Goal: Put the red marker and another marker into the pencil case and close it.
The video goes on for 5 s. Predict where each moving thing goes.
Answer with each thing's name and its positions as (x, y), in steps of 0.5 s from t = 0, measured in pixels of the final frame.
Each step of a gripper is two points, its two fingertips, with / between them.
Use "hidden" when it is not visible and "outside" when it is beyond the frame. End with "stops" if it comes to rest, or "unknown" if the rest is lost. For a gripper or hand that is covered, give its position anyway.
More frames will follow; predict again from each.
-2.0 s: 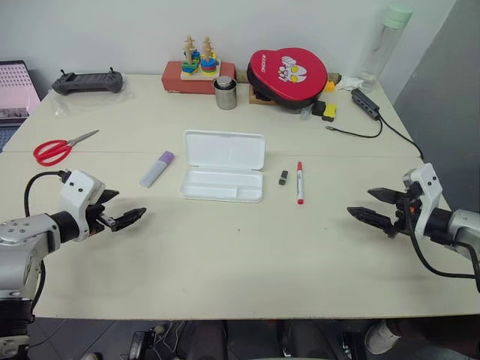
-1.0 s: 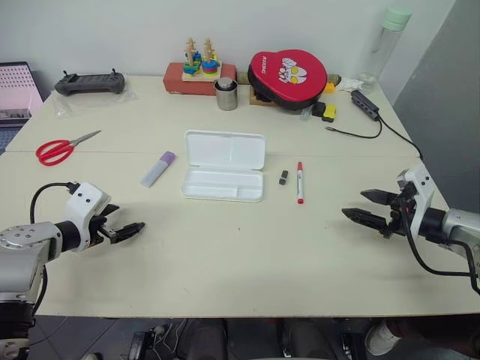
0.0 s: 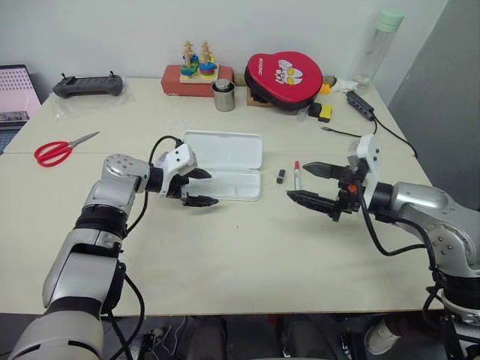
white plastic pencil case: (224, 166) (224, 166) (219, 166) (221, 181) (223, 193) stops
red and white marker: (299, 182) (299, 182) (299, 182) (299, 182) (299, 182) (299, 182) (299, 182) (301, 169) (305, 146) (278, 149) (255, 178)
left gripper: (218, 201)/(211, 176) (219, 200)/(216, 189) (222, 199)/(219, 193) (220, 216)/(218, 210) (222, 229)/(219, 224) (229, 235)/(229, 220) (253, 204)/(242, 177) (266, 186)/(249, 158) (267, 180)/(249, 151) (219, 175)/(197, 154) (190, 169)/(164, 155)
right gripper: (287, 193)/(303, 166) (280, 190)/(298, 164) (278, 190)/(297, 164) (278, 197)/(295, 169) (276, 206)/(292, 177) (272, 202)/(291, 178) (285, 194)/(303, 185) (296, 178)/(307, 175) (305, 155)/(311, 153) (272, 143)/(282, 131) (242, 150)/(255, 128)

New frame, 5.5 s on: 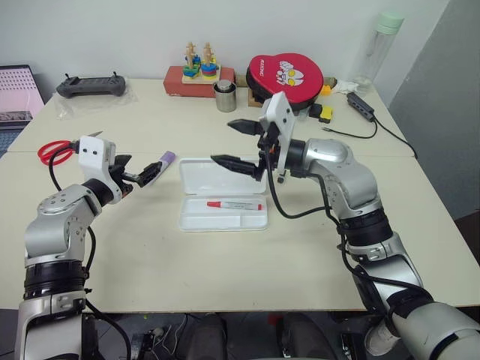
purple highlighter: (158, 169) (160, 169) (162, 169) (176, 185) (206, 219) stops
small black eraser: (283, 177) hidden hidden (283, 177) (283, 177) (283, 177) hidden (283, 177) hidden hidden (272, 157)
left gripper: (161, 163)/(132, 156) (164, 170)/(142, 164) (167, 176)/(155, 172) (177, 193)/(170, 185) (199, 226)/(197, 211) (199, 229)/(197, 214) (221, 227)/(217, 193) (273, 177)/(253, 151) (274, 167)/(253, 142) (255, 178)/(238, 150) (235, 190)/(223, 157)
right gripper: (211, 157)/(227, 124) (211, 150)/(229, 118) (211, 149)/(231, 116) (229, 162)/(246, 128) (256, 184)/(269, 151) (255, 187)/(269, 153) (263, 170)/(283, 147) (285, 174)/(307, 171) (271, 176)/(289, 173) (270, 168)/(280, 163) (269, 160)/(271, 154)

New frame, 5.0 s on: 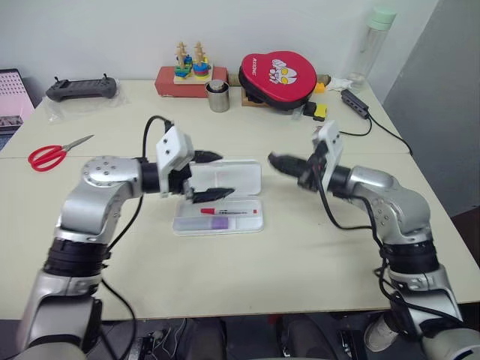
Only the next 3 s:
white plastic pencil case: (223, 195) (223, 195) (223, 195) (223, 195) (223, 200) (223, 206) (223, 211)
small black eraser: (272, 157) (254, 200) (254, 210) (253, 220) hidden hidden hidden
left gripper: (235, 190)/(223, 157) (213, 195)/(201, 165) (203, 182)/(184, 157) (193, 169)/(168, 149) (188, 170)/(162, 150) (188, 176)/(162, 157) (181, 182)/(155, 167)
right gripper: (269, 160)/(271, 154) (248, 179)/(251, 174) (244, 161)/(248, 155) (241, 142)/(246, 137) (245, 156)/(249, 151) (245, 172)/(248, 167) (261, 173)/(266, 165)

